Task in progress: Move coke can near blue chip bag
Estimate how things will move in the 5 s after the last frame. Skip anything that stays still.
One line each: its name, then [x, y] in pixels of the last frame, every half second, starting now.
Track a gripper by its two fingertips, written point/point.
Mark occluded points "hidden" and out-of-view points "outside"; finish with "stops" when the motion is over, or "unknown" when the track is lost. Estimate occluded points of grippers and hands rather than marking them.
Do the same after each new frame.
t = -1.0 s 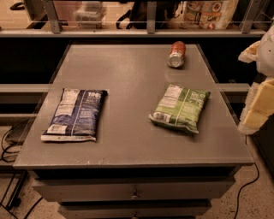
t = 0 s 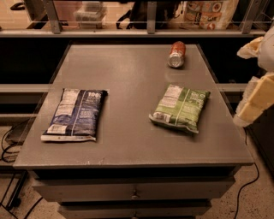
robot gripper with yellow fingers: [239, 122]/[239, 53] [224, 107]/[237, 44] [208, 89]/[232, 33] [197, 81]/[221, 32] [196, 80]/[219, 31] [176, 73]/[204, 33] [163, 68]/[193, 35] [161, 63]/[190, 38] [163, 59]/[190, 39] [167, 55]/[182, 44] [169, 53]/[177, 48]

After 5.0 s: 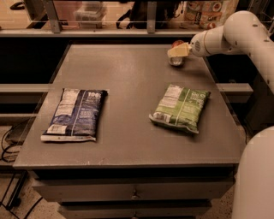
red coke can: [177, 53] [173, 51] [171, 51] [168, 47] [163, 36] [150, 27] [139, 30] [129, 40] [118, 49] [108, 67] [106, 82]
robot gripper with yellow fingers: [169, 53]/[177, 48] [167, 57]/[174, 49] [166, 59]/[173, 50] [164, 56]/[171, 47] [162, 46]/[168, 34] [154, 39]/[160, 25] [145, 43]/[150, 28] [136, 51]/[140, 36] [127, 59]/[130, 44] [117, 77]/[120, 62] [113, 92]/[117, 78]

